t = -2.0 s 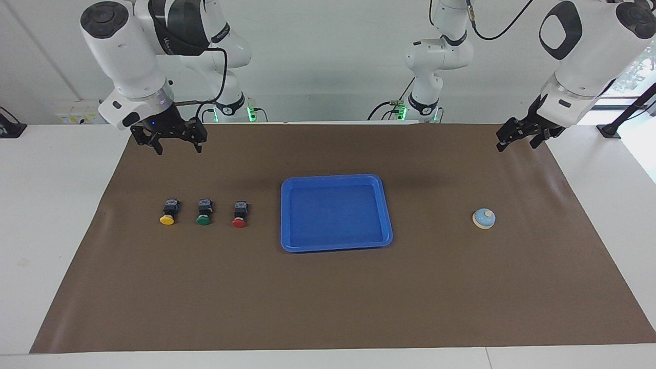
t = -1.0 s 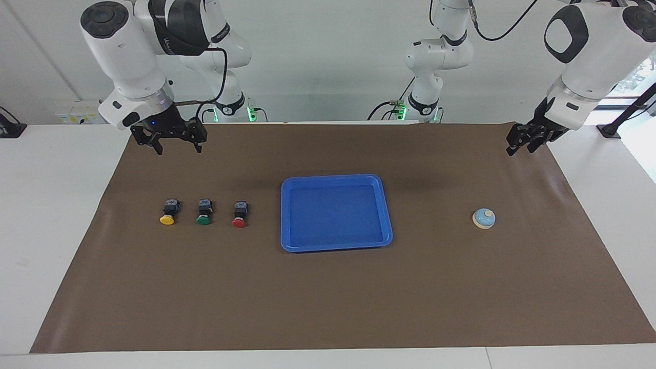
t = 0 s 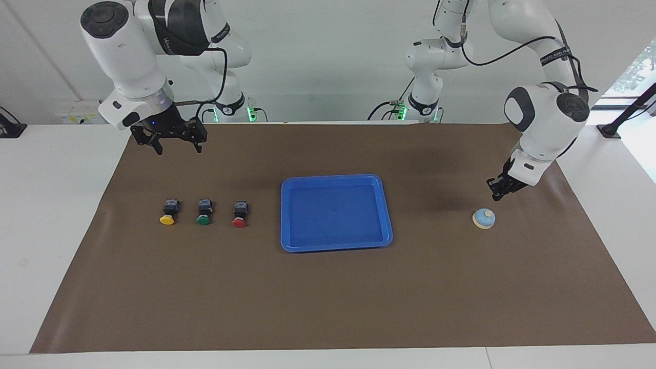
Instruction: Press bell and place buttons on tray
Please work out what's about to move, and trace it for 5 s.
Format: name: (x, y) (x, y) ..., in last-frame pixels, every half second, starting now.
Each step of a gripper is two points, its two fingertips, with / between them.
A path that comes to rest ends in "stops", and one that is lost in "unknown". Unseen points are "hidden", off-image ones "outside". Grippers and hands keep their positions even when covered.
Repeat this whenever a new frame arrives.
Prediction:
robot's left gripper: (499, 196)/(499, 196) (498, 207)/(498, 207) (494, 212)/(494, 212) (493, 211)/(494, 211) (502, 199)/(512, 197) (502, 176)/(531, 171) (498, 156)/(528, 153) (490, 149)/(520, 147) (494, 139)/(524, 137) (493, 136)/(524, 134) (490, 134)/(522, 132)
robot's right gripper: (162, 151)/(198, 150) (162, 151)/(198, 150) (162, 151)/(198, 150) (162, 151)/(198, 150) (162, 151)/(198, 150) (161, 151)/(198, 150) (146, 152)/(182, 152) (131, 191)/(164, 191) (143, 206)/(173, 205) (150, 210)/(179, 209) (149, 210)/(177, 207)

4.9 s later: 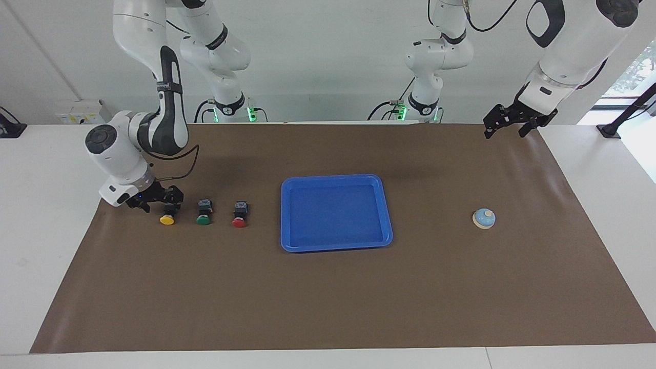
yellow push button: (169, 212) (169, 212) (171, 217) (204, 222) (305, 199) (302, 205) stops
robot's right gripper: (148, 210)/(177, 207) (157, 211)/(177, 208) (163, 217)/(176, 215) (233, 216)/(246, 215) (301, 196)/(313, 197) (297, 204)/(308, 204) (290, 201)/(311, 203) (234, 208)/(265, 207) (193, 212)/(224, 210) (187, 209)/(216, 208) (186, 210)/(215, 208)

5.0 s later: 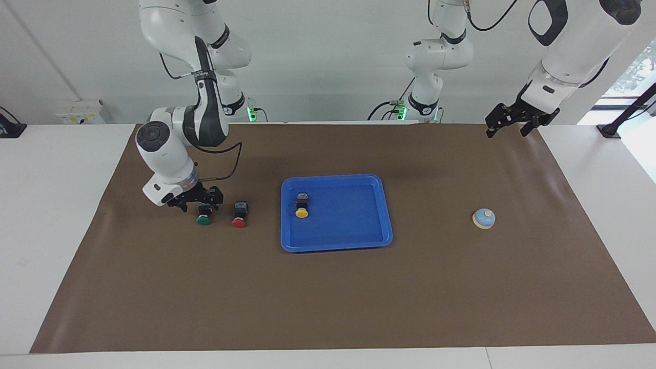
green push button: (205, 212) (205, 212) (205, 212) (225, 209) (272, 200) (331, 195) (329, 202) stops
robot's right gripper: (186, 210)/(215, 208) (190, 212)/(218, 210) (195, 211)/(218, 209) (201, 214)/(214, 213) (265, 200)/(279, 198) (326, 196)/(338, 195) (320, 206)/(332, 205) (319, 204)/(330, 203) (313, 200)/(334, 198) (257, 204)/(287, 202) (229, 214)/(257, 213)

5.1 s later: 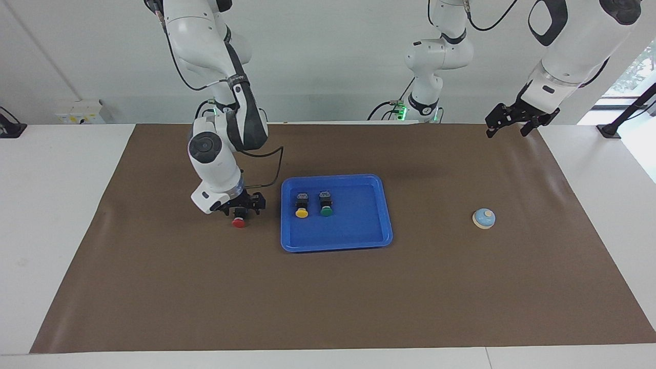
red push button: (240, 214) (240, 214) (244, 214) (272, 210) (335, 198) (353, 199) stops
robot's right gripper: (228, 213)/(256, 212) (228, 212)/(253, 212) (237, 215)/(250, 214) (278, 204)/(291, 202) (335, 197)/(347, 195) (347, 198)/(359, 197) (345, 202)/(357, 201) (339, 200)/(361, 198) (305, 189)/(335, 186) (228, 168)/(264, 163) (184, 162)/(220, 157)

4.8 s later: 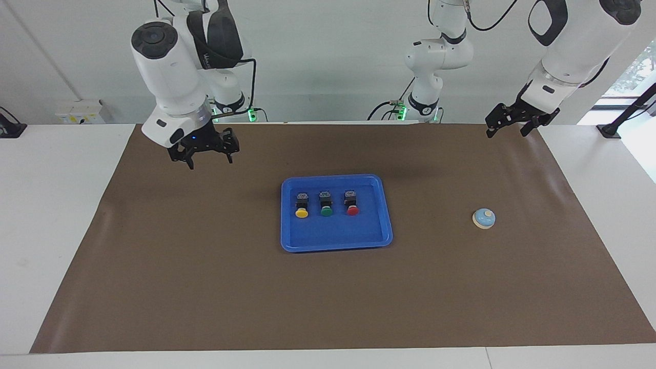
robot's right gripper: (194, 166)/(230, 160) (172, 161)/(208, 158) (155, 149)/(191, 149) stops

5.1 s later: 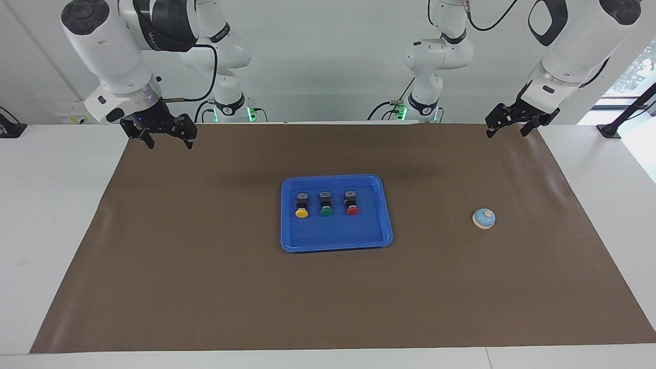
robot's left gripper: (492, 134)/(524, 132) (492, 134)/(524, 131) (506, 147)/(515, 145) (500, 179)/(500, 179) (500, 191)/(500, 191) (497, 205)/(498, 205) (493, 208)/(494, 208) (491, 211)/(491, 211) (498, 200)/(503, 199) (497, 179)/(524, 174) (490, 153)/(517, 149)

